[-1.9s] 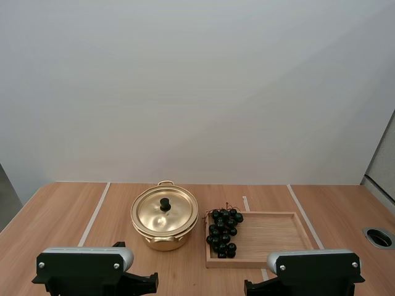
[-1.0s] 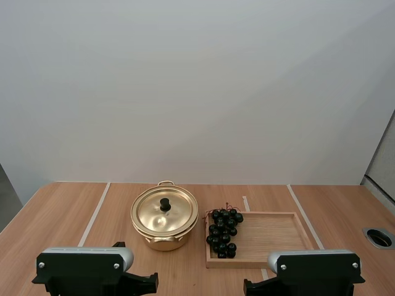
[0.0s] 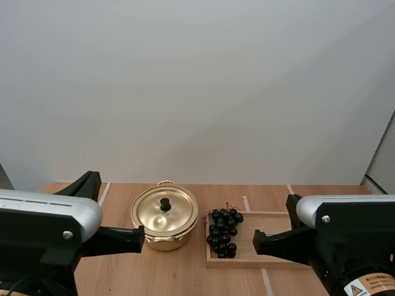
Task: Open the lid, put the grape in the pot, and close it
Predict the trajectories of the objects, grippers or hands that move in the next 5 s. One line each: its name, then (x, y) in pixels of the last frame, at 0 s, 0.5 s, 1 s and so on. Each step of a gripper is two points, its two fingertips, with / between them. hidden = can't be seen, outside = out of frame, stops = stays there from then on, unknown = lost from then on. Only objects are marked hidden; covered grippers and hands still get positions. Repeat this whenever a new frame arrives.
gold pot lid: (164, 211) (164, 211) (164, 211) (164, 211) (164, 211) (164, 211) (164, 211) (162, 174) (160, 128) (153, 100) (147, 90)
robot's left gripper: (94, 181)/(94, 181) (77, 198)/(125, 202) (90, 202)/(137, 217) (124, 185)/(157, 202) (147, 187)/(171, 201) (158, 194)/(179, 207) (158, 199)/(179, 211) (165, 205)/(173, 210) (162, 149)/(172, 155) (145, 70)/(159, 81) (141, 78)/(155, 88)
robot's right gripper: (293, 203)/(293, 203) (269, 208)/(311, 209) (256, 217)/(300, 214) (246, 217)/(285, 214) (245, 217)/(285, 213) (245, 218)/(285, 214) (245, 218)/(285, 214) (245, 218)/(285, 214) (238, 215)/(276, 212) (229, 210)/(261, 211) (218, 205)/(246, 207)

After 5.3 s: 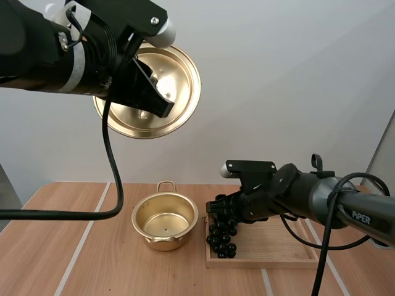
gold pot lid: (147, 91) (147, 91) (147, 91) (147, 92) (144, 79) (142, 65) (140, 51) (139, 45) (139, 44) (143, 55) (153, 119)
bunch of dark grapes: (223, 232) (223, 232) (224, 233) (230, 224) (223, 181) (201, 192) (178, 203) (168, 214) (167, 219) stops
robot's left gripper: (141, 79)/(155, 88) (141, 79)/(155, 88) (141, 79)/(155, 88) (141, 80)/(155, 89) (137, 66)/(152, 76) (129, 30)/(146, 41) (129, 30)/(146, 41) (129, 31)/(147, 41) (129, 30)/(146, 41) (130, 30)/(147, 41) (152, 111)/(163, 118)
robot's right gripper: (215, 213)/(243, 214) (211, 228)/(238, 227) (213, 236)/(237, 233) (219, 224)/(237, 219) (211, 183)/(228, 179) (160, 189)/(177, 182) (160, 211)/(175, 204) (155, 214)/(179, 202) (160, 191)/(171, 186) (200, 183)/(200, 183) (245, 184)/(245, 184)

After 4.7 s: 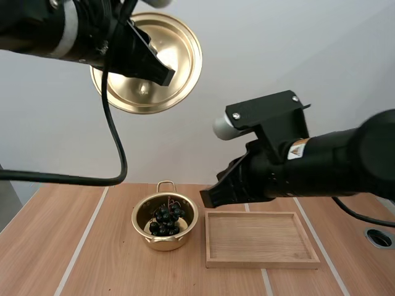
gold pot lid: (146, 63) (158, 156) (160, 199) (165, 210) (166, 209) (165, 213) stops
robot's left gripper: (140, 52)/(154, 61) (156, 143)/(166, 150) (160, 189)/(168, 195) (165, 201)/(172, 207) (166, 200)/(173, 206) (161, 199)/(180, 214) (159, 150)/(181, 170) (133, 114)/(164, 144) (128, 135)/(129, 135) (118, 158)/(118, 158) (88, 178)/(88, 178)
robot's right gripper: (214, 181)/(214, 181) (261, 189)/(261, 189) (274, 190)/(274, 190) (276, 190)/(276, 190) (276, 190)/(276, 190) (276, 190)/(276, 190) (276, 190)/(276, 190) (276, 190)/(276, 190) (277, 190)/(277, 190) (295, 189)/(295, 189) (311, 174)/(311, 174)

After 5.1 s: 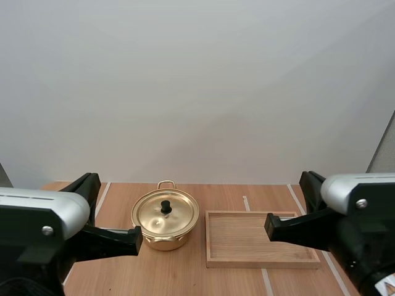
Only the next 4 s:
robot's left gripper: (92, 182)/(92, 182) (106, 198)/(106, 198) (118, 231)/(118, 231) (117, 250)/(117, 250) stops
robot's right gripper: (308, 179)/(308, 179) (290, 217)/(290, 217) (282, 248)/(282, 248) (283, 260)/(283, 260) stops

